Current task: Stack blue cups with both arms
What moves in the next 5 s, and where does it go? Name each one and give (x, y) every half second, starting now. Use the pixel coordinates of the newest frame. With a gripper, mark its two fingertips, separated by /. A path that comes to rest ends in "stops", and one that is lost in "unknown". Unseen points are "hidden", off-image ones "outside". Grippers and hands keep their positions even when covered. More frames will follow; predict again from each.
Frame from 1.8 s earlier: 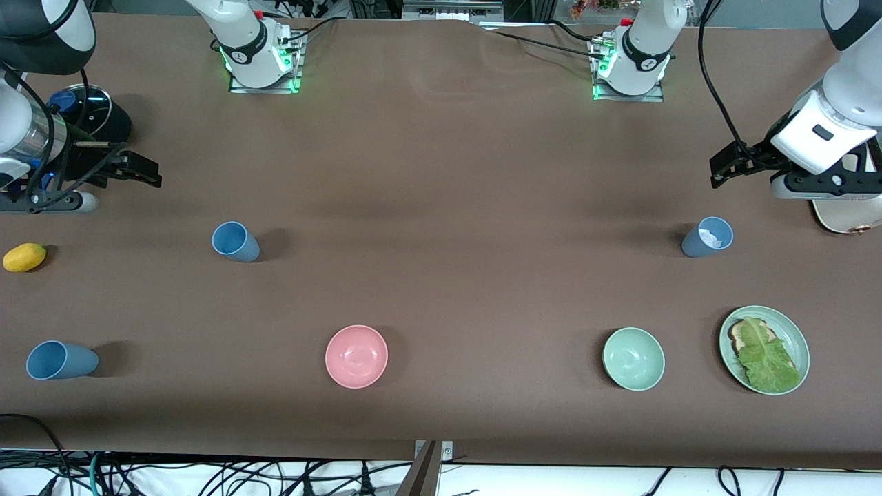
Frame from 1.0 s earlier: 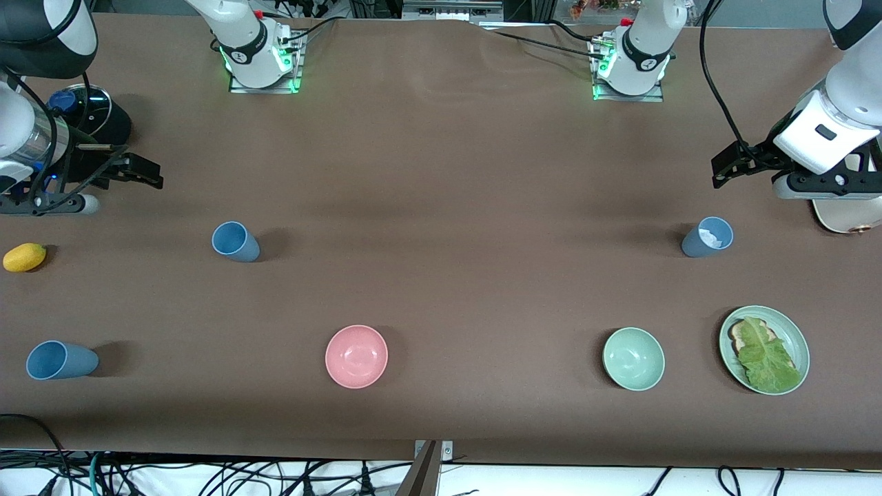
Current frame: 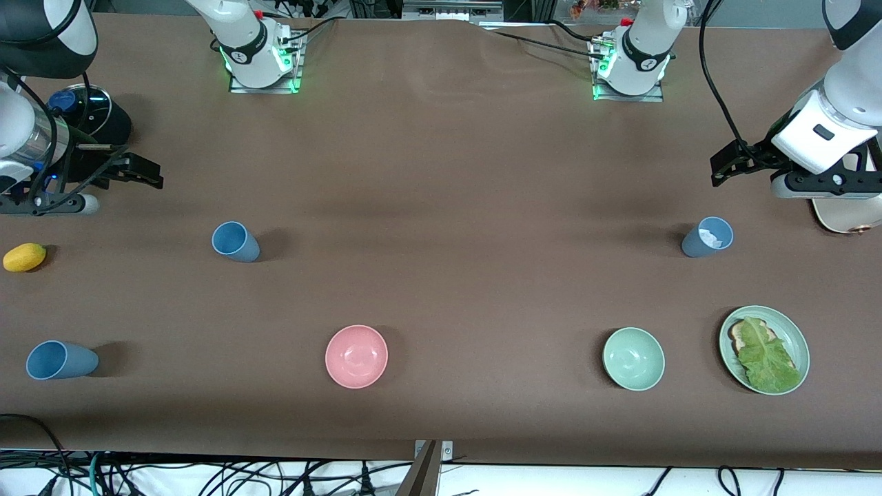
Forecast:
blue cup: (236, 241) (236, 241) (236, 241) (236, 241) (236, 241) (236, 241) (236, 241) (236, 241) (237, 241) (258, 247) (285, 248)
blue cup: (707, 237) (707, 237) (707, 237) (707, 237) (707, 237) (707, 237) (708, 238) (709, 239) (711, 241) (644, 233) (560, 226)
robot's left gripper: (715, 181)/(770, 182) (717, 185)/(771, 186) (715, 191)/(767, 191) (714, 189)/(767, 190) (736, 191)/(788, 192) (766, 216)/(812, 217) (723, 236)/(763, 238) (710, 244)/(738, 247) (719, 245)/(721, 245) (688, 240)/(690, 240) (562, 219)/(564, 219)
robot's right gripper: (110, 184)/(159, 184) (110, 184)/(159, 184) (110, 184)/(159, 184) (110, 185)/(160, 184) (128, 194)/(174, 194) (172, 229)/(210, 230) (185, 234)/(222, 235) (189, 239)/(225, 240) (201, 236)/(223, 237) (219, 241)/(221, 241) (271, 242)/(274, 242)

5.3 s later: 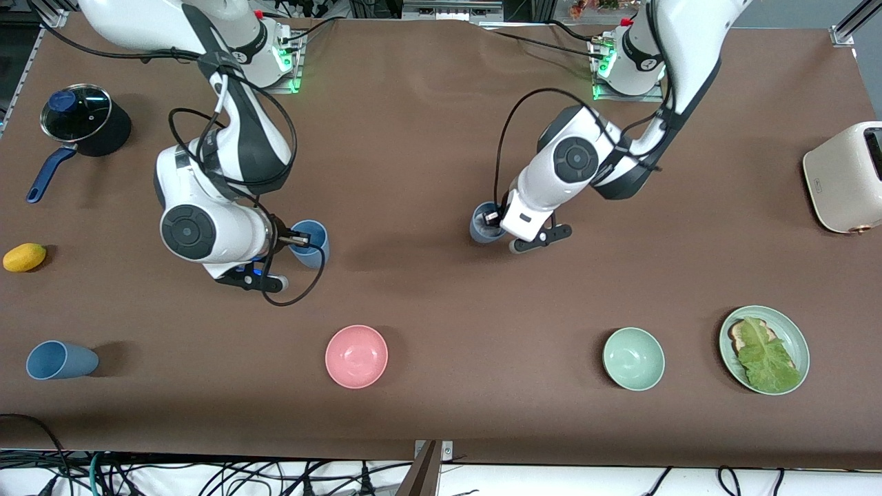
blue cup: (310, 242) (328, 242) (391, 229) (455, 225) (470, 225) stops
blue cup: (488, 223) (470, 238) stops
robot's left gripper: (498, 221)/(500, 220) (479, 235)/(487, 233) (486, 232)/(520, 223) (591, 233)/(636, 229) (655, 201)/(711, 202) (695, 189)/(753, 192) (689, 189)/(743, 192) (699, 183)/(754, 186) (693, 182)/(748, 185) stops
robot's right gripper: (291, 236)/(294, 236) (312, 232)/(314, 233) (377, 214)/(379, 215) (445, 209)/(447, 210) (457, 208)/(459, 209) (458, 208)/(461, 209) (462, 207)/(465, 209) (441, 208)/(466, 225) (302, 229)/(342, 245) (218, 242)/(261, 252) (158, 215)/(202, 223)

